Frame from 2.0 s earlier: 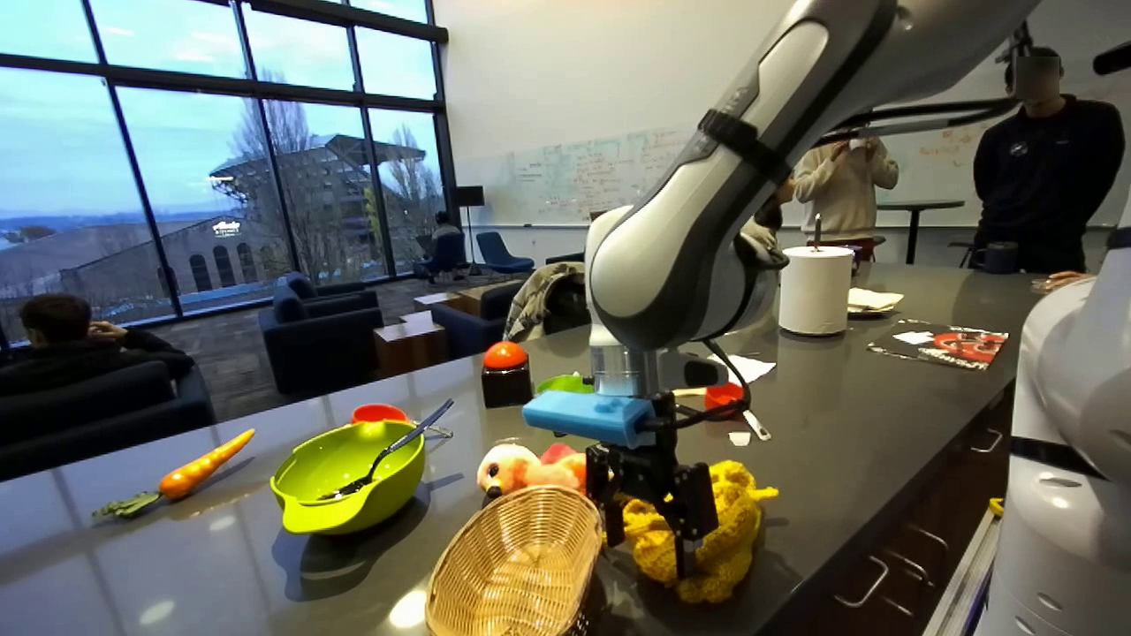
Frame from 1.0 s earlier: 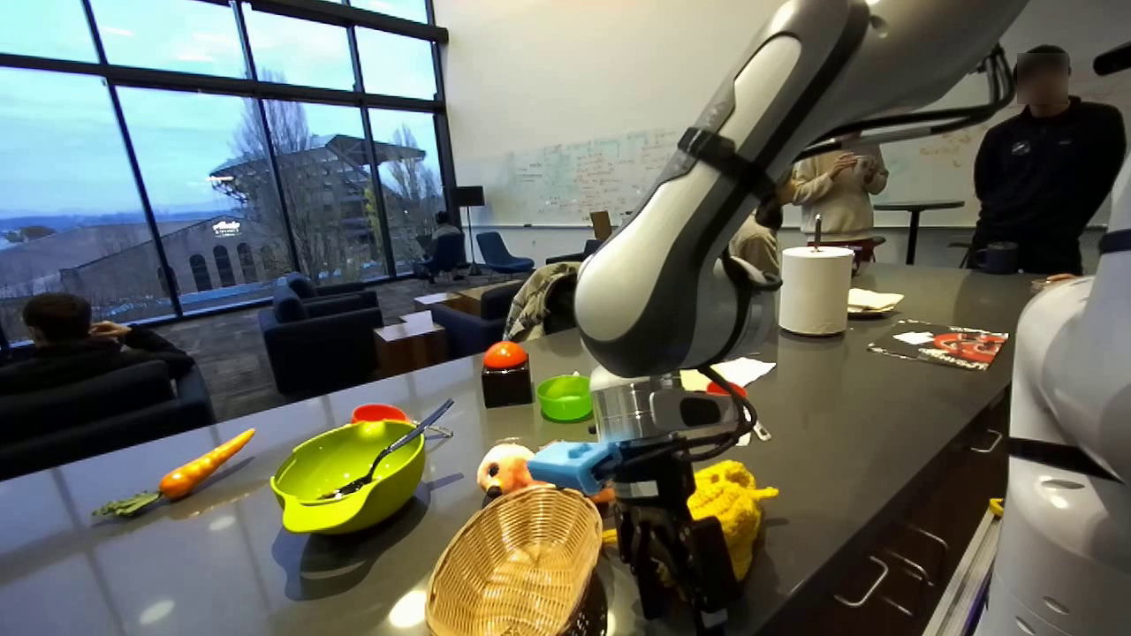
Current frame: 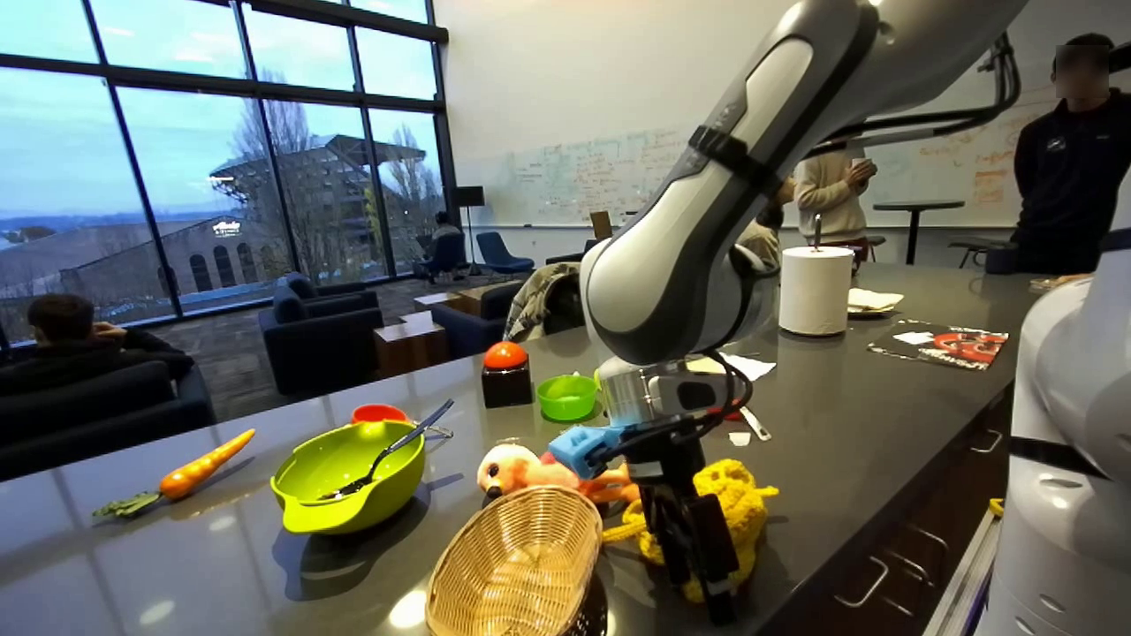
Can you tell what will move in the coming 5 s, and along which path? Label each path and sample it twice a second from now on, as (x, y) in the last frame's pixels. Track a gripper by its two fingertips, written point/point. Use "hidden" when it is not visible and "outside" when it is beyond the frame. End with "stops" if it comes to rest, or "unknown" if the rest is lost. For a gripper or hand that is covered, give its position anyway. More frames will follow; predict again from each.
yellow knitted cloth: (698, 526) (711, 510) (718, 496) (722, 487) (725, 480) (730, 473) (733, 465) (732, 456) stops
gripper: (721, 618)/(680, 583) (723, 582)/(698, 552) (738, 568)/(718, 541) (733, 566)/(716, 537) (727, 541)/(712, 510) (745, 527)/(729, 498) (756, 520)/(741, 490) (741, 484)/(727, 451) (738, 463)/(726, 432) (729, 467)/(710, 435) (725, 493)/(697, 461)

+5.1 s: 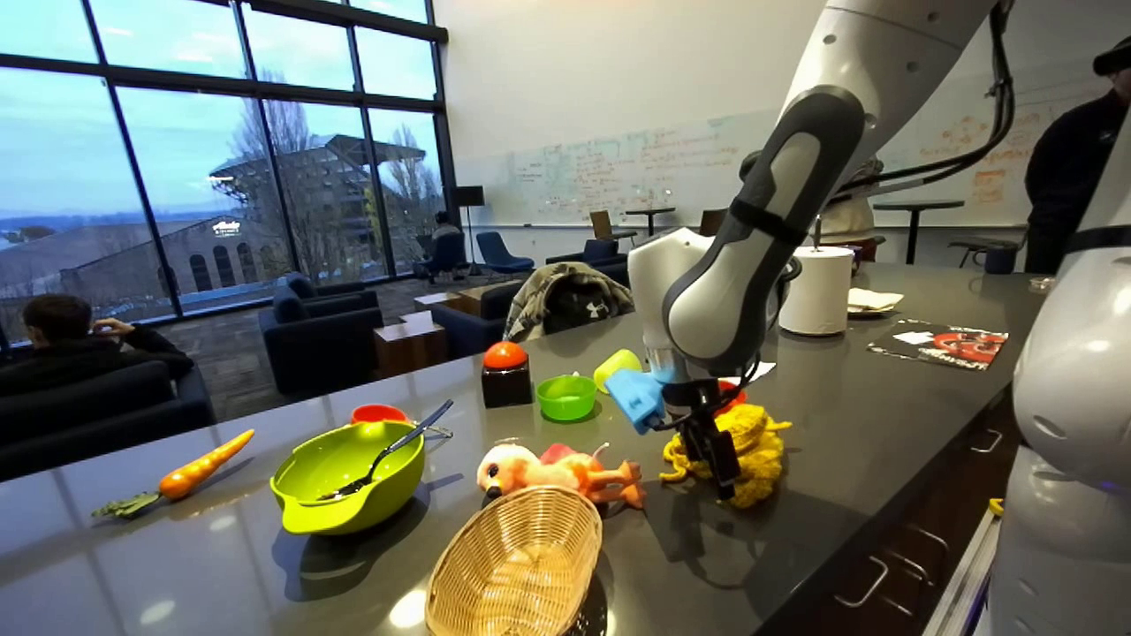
yellow knitted cloth: (728, 454) (728, 454) (728, 454) (728, 454) (728, 454) (728, 454) (728, 454) (728, 453) (728, 452) (744, 437) (757, 424)
gripper: (725, 496)/(697, 463) (722, 476)/(698, 442) (719, 471)/(698, 439) (719, 436)/(714, 405) (739, 442)/(750, 417) (704, 458)/(719, 431) (705, 475)/(717, 446) (701, 470)/(705, 458) (702, 465)/(703, 463) (717, 442)/(718, 440) (728, 423)/(729, 421)

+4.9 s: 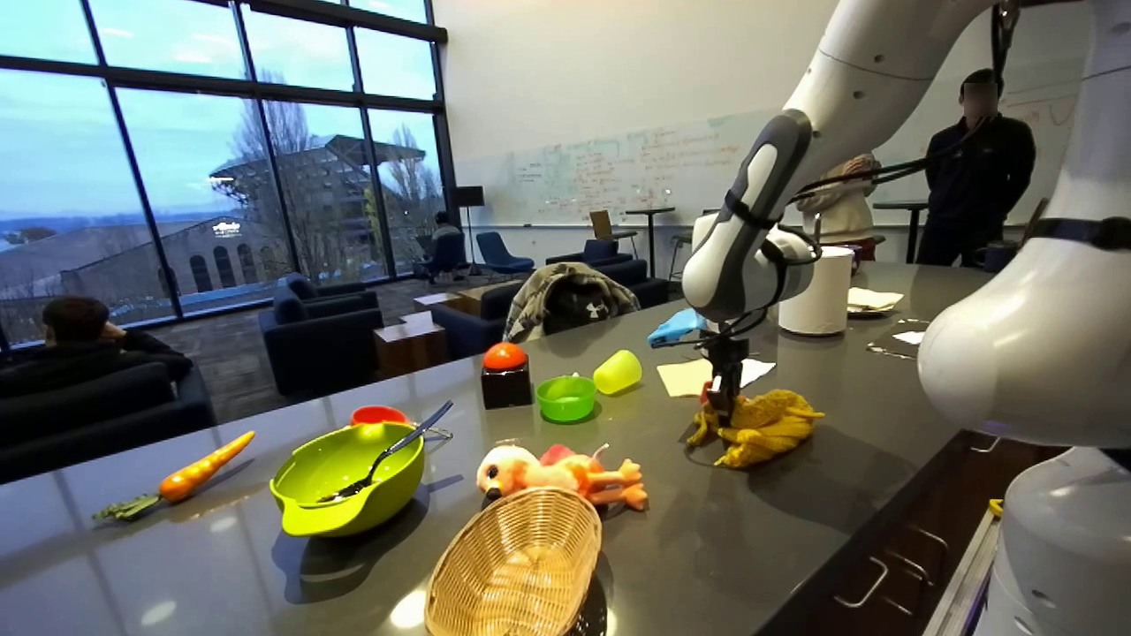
yellow knitted cloth: (756, 428) (758, 414) (755, 403) (751, 394) (747, 389) (734, 390) (709, 392) (677, 393) (647, 396) (625, 401) (612, 405)
small green bowl: (565, 397) (565, 397) (565, 397) (565, 397) (565, 397) (565, 397) (565, 398) (565, 399) (549, 403) (525, 408) (514, 410)
lime yellow measuring cup: (617, 373) (617, 373) (617, 373) (617, 373) (617, 373) (617, 373) (612, 372) (606, 371) (599, 370) stops
red measuring cup: (721, 397) (733, 386) (744, 375) (752, 366) stops
pale yellow paper note: (689, 376) (689, 376) (688, 371) (687, 367) (684, 366) (676, 367) (668, 367) (659, 367) stops
white paper piece: (742, 369) (742, 369) (738, 364) (734, 360) (730, 359) (723, 360) stops
gripper: (727, 426)/(728, 425) (730, 409)/(731, 408) (735, 388)/(736, 387) (736, 372)/(737, 370) (732, 366)/(733, 365) (697, 384)/(698, 382) (645, 390)/(646, 388) (614, 396)/(615, 395) (591, 394)/(592, 392) (567, 403)/(568, 401) (562, 429)/(562, 428)

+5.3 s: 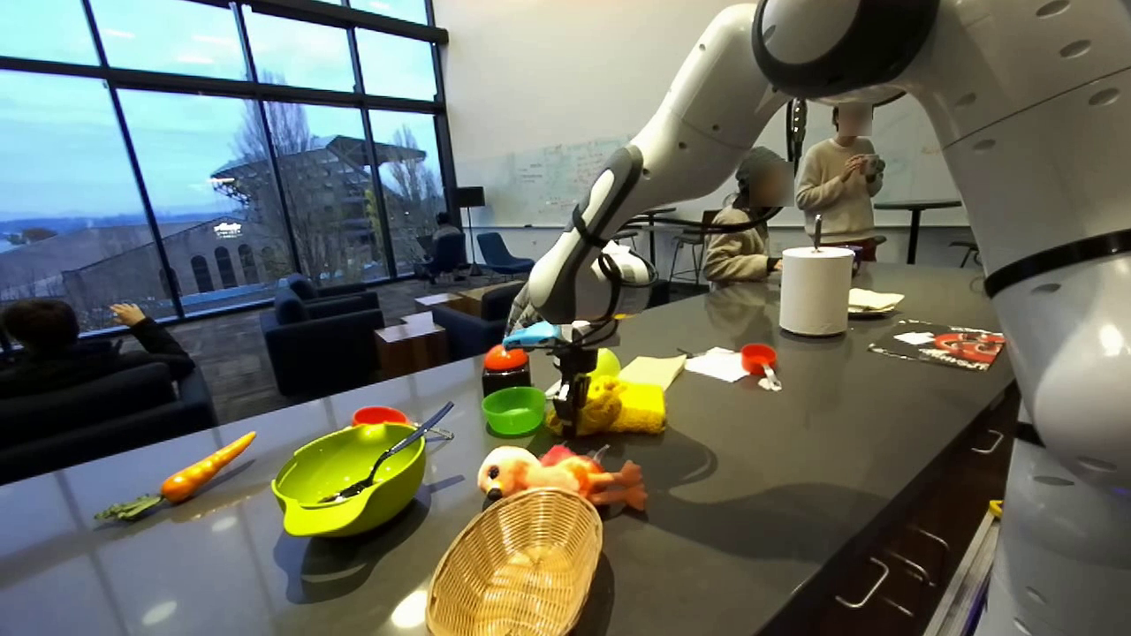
yellow knitted cloth: (610, 406) (632, 406) (642, 408) (649, 411) (666, 416) (696, 427) (721, 439) (741, 449) (758, 460) stops
gripper: (569, 436)/(570, 434) (616, 436)/(617, 434) (640, 439)/(642, 438) (651, 442)/(653, 442) (668, 449)/(670, 449) (716, 466)/(718, 467) (754, 483)/(756, 484) (779, 499)/(782, 501) (805, 512)/(808, 514) (819, 516)/(822, 518) (810, 493)/(812, 493)

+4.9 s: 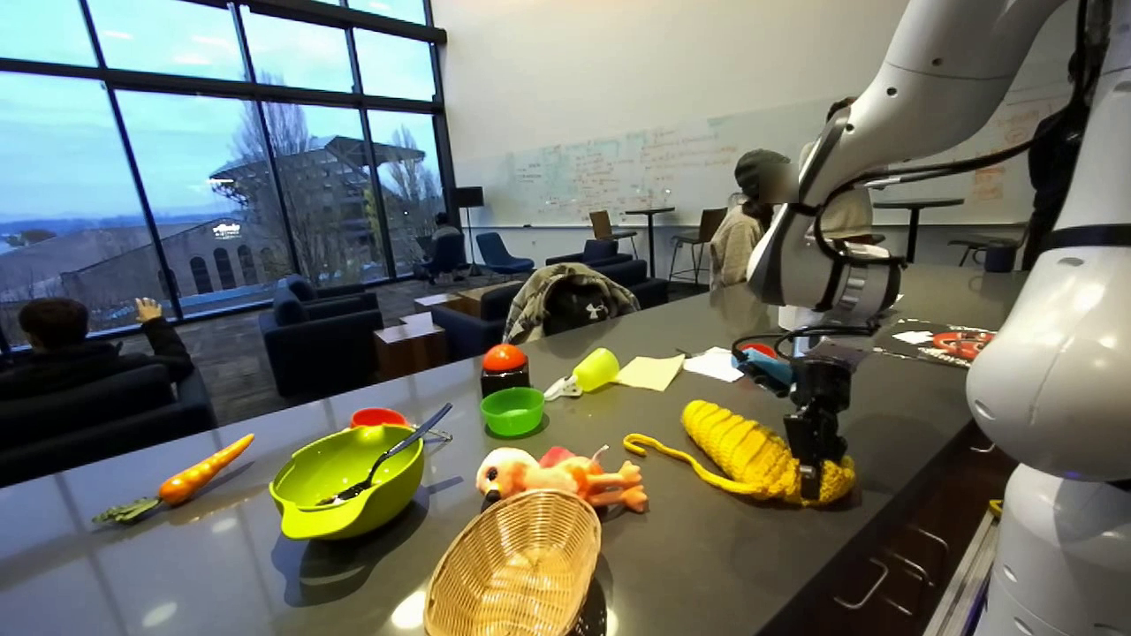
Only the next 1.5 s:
yellow knitted cloth: (760, 456) (743, 441) (732, 436) (718, 421)
gripper: (812, 499)/(815, 500) (783, 448)/(785, 448) (763, 437)/(764, 436) (734, 401)/(735, 399)

